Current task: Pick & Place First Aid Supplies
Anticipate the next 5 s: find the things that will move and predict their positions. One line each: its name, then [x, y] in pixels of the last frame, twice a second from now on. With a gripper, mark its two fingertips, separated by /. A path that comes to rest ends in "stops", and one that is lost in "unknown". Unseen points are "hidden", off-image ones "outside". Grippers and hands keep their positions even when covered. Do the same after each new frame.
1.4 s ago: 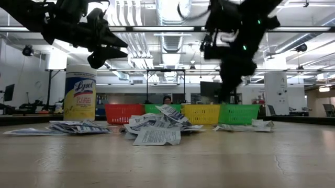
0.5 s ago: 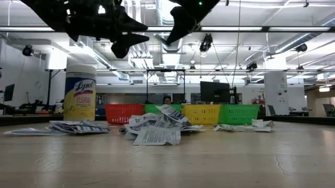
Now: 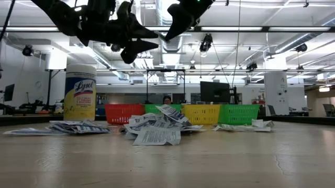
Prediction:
small white first aid packet: [161, 37] [161, 37] [162, 37] [162, 37] [157, 57] [160, 79] [167, 102] hidden hidden hidden hidden
robot's left gripper: [158, 45]/[158, 36] [160, 42]/[161, 34] [161, 39]/[162, 33] [162, 33]/[162, 33] [160, 42]/[160, 42] [161, 78]/[161, 78] [168, 98]/[168, 98] [166, 108]/[166, 108] [165, 109]/[169, 107] [164, 93]/[169, 90] [163, 68]/[167, 63]
robot's right gripper: [167, 40]/[167, 40] [167, 40]/[167, 40] [166, 39]/[166, 39] [166, 38]/[166, 38] [174, 47]/[176, 46] [195, 59]/[196, 58] [199, 60]/[199, 59] [203, 54]/[204, 53] [207, 54]/[208, 53] [219, 51]/[220, 50] [241, 54]/[239, 56]

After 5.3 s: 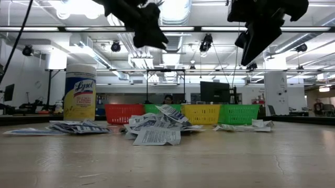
small white first aid packet: [224, 127] [224, 127] [224, 127] [224, 127] [224, 127] [223, 127] [222, 126] [217, 112] [210, 95] [203, 76] [195, 45]
small white first aid packet: [230, 128] [230, 128] [230, 128] [230, 128] [230, 128] [230, 128] [230, 128] [228, 128] [225, 128] stops
robot's left gripper: [165, 47]/[167, 41] [155, 29]/[157, 22] [132, 19]/[132, 11] [123, 20]/[123, 12] [122, 23]/[121, 15] stops
robot's right gripper: [246, 64]/[244, 65] [233, 71]/[231, 72] [227, 70]/[226, 71] [225, 84]/[224, 86] [229, 112]/[227, 113] [217, 117]/[218, 117] [215, 127]/[217, 126] [219, 128]/[220, 128] [217, 116]/[217, 116] [195, 70]/[195, 70] outside

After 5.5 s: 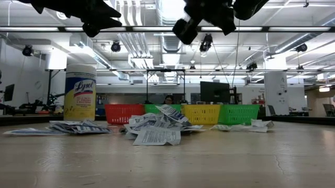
small white first aid packet: [186, 15] [172, 49] [165, 76] [166, 99] hidden hidden hidden hidden hidden hidden hidden
robot's right gripper: outside [170, 61]/[171, 61] [165, 76]/[165, 76] [163, 102]/[163, 102] [165, 108]/[165, 109] [165, 103]/[167, 104] [184, 68]/[184, 70] [209, 53]/[209, 55] [230, 52]/[229, 53] [234, 73]/[233, 75] [228, 90]/[222, 93]

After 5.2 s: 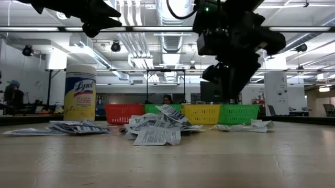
small white first aid packet: [222, 128] [222, 128] [222, 128] [222, 128] [222, 128] [222, 128] [222, 128] [216, 128] [220, 127] [220, 106] [219, 66]
small white first aid packet: [237, 127] [237, 127] [237, 127] [237, 127] [237, 127] [237, 127] [237, 127] [228, 125] [228, 126] [222, 128] [222, 128]
robot's right gripper: [233, 98]/[227, 101] [232, 111]/[224, 112] [234, 123]/[225, 123] [227, 122]/[218, 122] [230, 124]/[220, 124] [232, 126]/[222, 125] [233, 130]/[222, 129] [220, 138]/[214, 138] [218, 130]/[216, 130] [218, 109]/[218, 109] [215, 55]/[215, 55]

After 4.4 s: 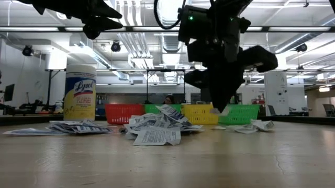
small white first aid packet: [220, 111] [219, 74] [222, 16] [192, 70] [169, 70] [165, 95] hidden hidden hidden hidden hidden
robot's left gripper: [121, 25]/[121, 16] [121, 25]/[121, 16] [121, 25]/[121, 16] [122, 26]/[122, 18] [122, 26]/[122, 18] [120, 30]/[120, 22] [120, 34]/[121, 26] [120, 33]/[120, 25] stops
robot's right gripper: [219, 111]/[219, 111] [216, 68]/[216, 68] [217, 10]/[217, 10] [183, 72]/[183, 72] [164, 65]/[164, 65] [158, 97]/[158, 97] [158, 106]/[158, 106] [161, 100]/[160, 99] [184, 70]/[183, 71] [212, 66]/[212, 66] [227, 91]/[227, 91]

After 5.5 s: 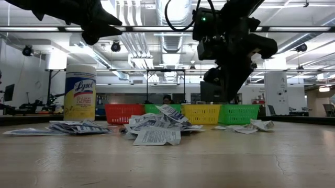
small white first aid packet: [222, 128] [222, 128] [222, 128] [222, 128] [220, 128] [218, 112] [204, 53] [197, 36] [180, 67] [173, 81] [166, 95]
robot's right gripper: [229, 100]/[228, 100] [225, 103]/[219, 106] [233, 121]/[224, 124] [223, 118]/[217, 120] [219, 133]/[215, 132] [216, 125]/[216, 125] [199, 25]/[199, 25] outside [173, 63]/[173, 63] [163, 74]/[163, 74] [161, 99]/[161, 99]

